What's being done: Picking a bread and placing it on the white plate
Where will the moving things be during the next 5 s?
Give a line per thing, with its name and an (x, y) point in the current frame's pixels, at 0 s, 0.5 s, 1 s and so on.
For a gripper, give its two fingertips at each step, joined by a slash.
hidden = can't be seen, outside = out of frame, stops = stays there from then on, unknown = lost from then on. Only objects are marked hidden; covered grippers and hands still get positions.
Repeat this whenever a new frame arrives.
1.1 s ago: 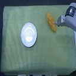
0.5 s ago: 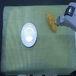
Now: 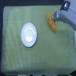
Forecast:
golden bread loaf: (51, 22) (51, 22) (51, 22) (51, 22) (51, 22) (52, 22) (52, 22) (51, 22) (51, 23) (51, 23) (50, 24)
grey robot gripper: (52, 18)/(63, 19) (47, 16)/(58, 17) (43, 14)/(53, 15) (43, 14)/(53, 15) (44, 15)/(53, 16) (44, 16)/(53, 17) (45, 17)/(53, 18) (46, 18)/(52, 18) (47, 18)/(52, 18) (47, 18)/(52, 17) (46, 19)/(51, 18)

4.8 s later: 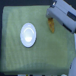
golden bread loaf: (51, 23) (49, 26) (40, 34) (27, 42) (24, 39) (27, 35) (26, 35) stops
grey robot gripper: (47, 17)/(52, 17) (45, 20)/(50, 20) (37, 27)/(42, 27) (23, 36)/(28, 35) (20, 32)/(25, 32) (23, 29)/(28, 29) (22, 29)/(28, 29) (19, 28)/(29, 28) (18, 25)/(29, 26) (18, 22)/(29, 23) (20, 18)/(31, 19)

